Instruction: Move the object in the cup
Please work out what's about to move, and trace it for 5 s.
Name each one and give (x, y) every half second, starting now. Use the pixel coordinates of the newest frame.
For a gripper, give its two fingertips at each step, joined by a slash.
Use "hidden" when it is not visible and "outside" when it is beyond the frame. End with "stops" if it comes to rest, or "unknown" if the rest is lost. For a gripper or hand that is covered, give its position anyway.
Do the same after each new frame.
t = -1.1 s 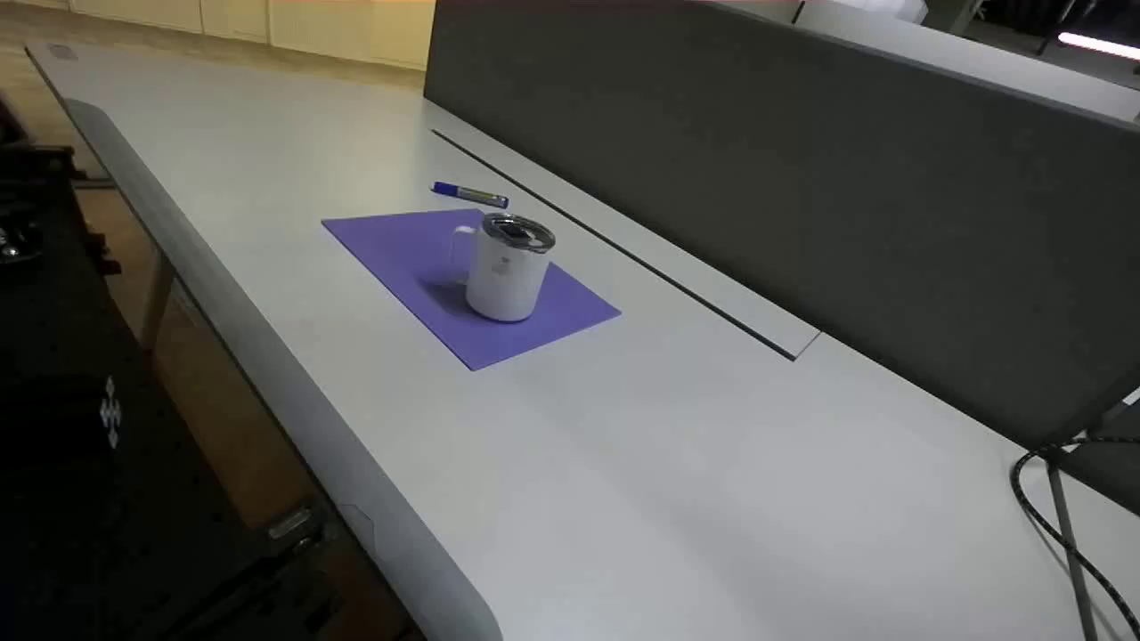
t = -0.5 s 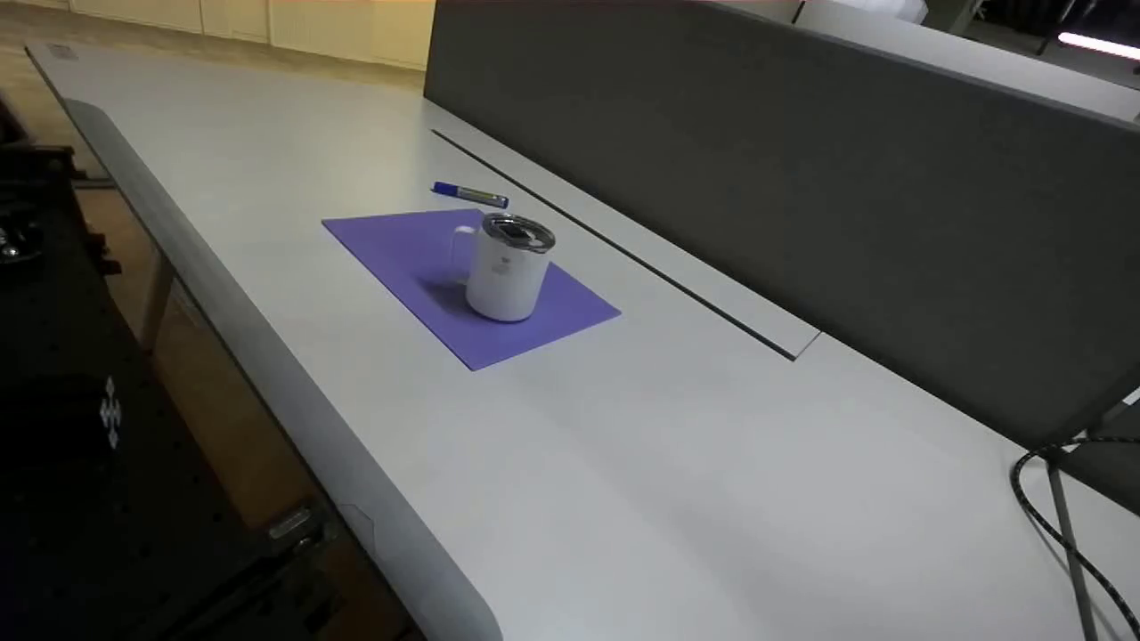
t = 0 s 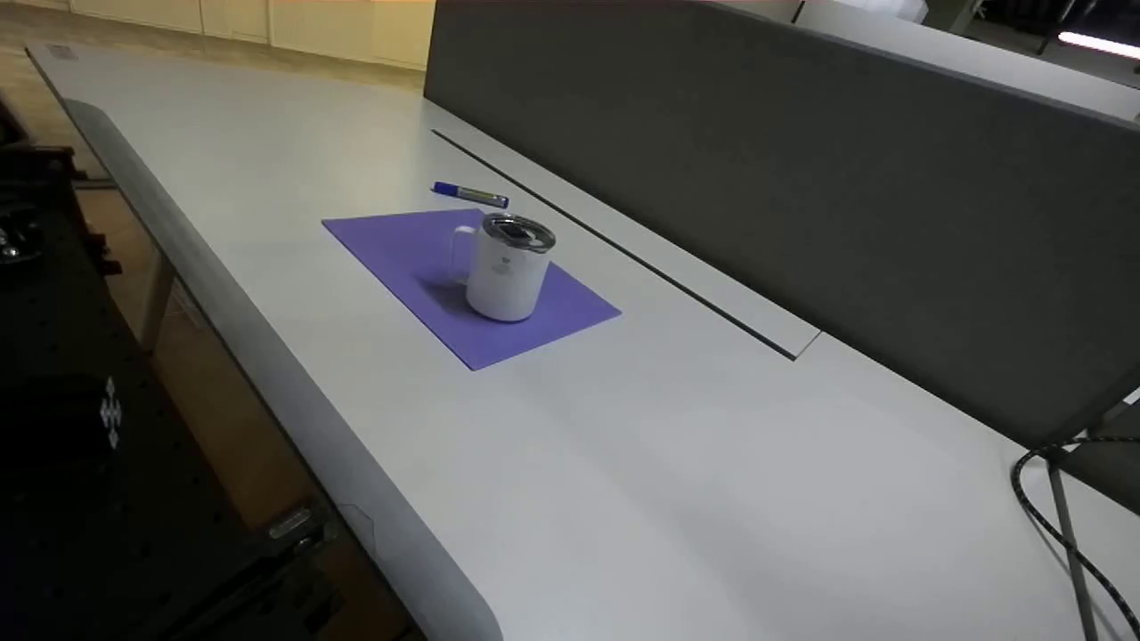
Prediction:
black robot gripper: outside outside (533, 105)/(543, 109) (534, 105)/(544, 109) (536, 105)/(545, 109) (550, 145)/(558, 149) (563, 185)/(570, 189) (540, 218)/(547, 222) (523, 232)/(530, 236) (515, 234)/(522, 237) (509, 232)/(516, 236)

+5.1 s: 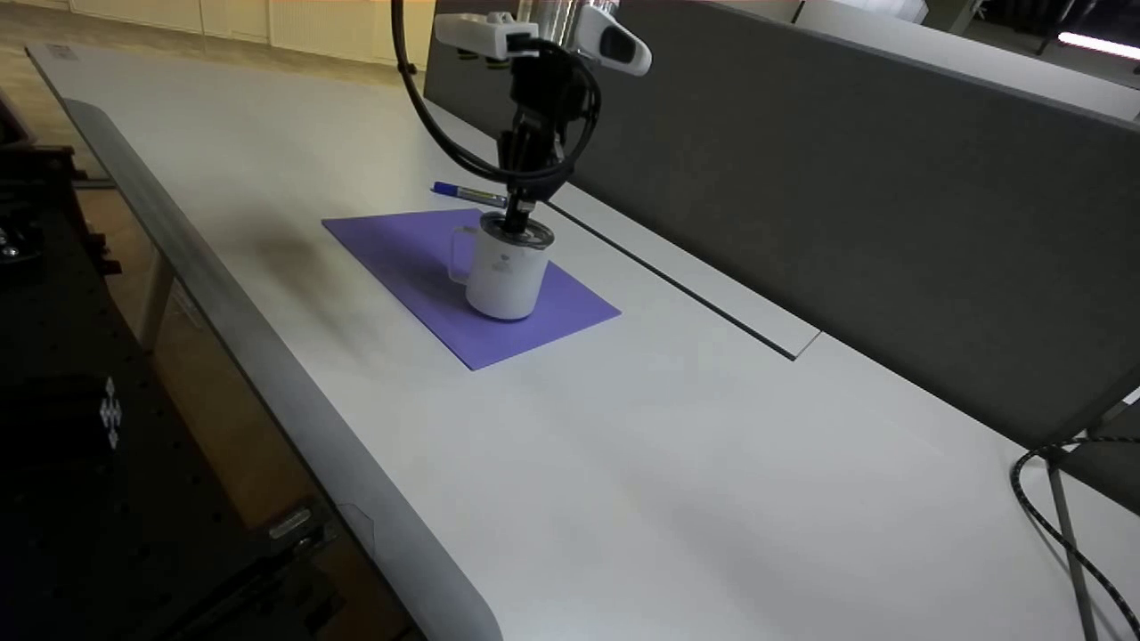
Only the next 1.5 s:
black robot gripper: (508, 231)/(515, 235) (515, 223)/(522, 227) (531, 181)/(541, 186) (552, 122)/(585, 132)

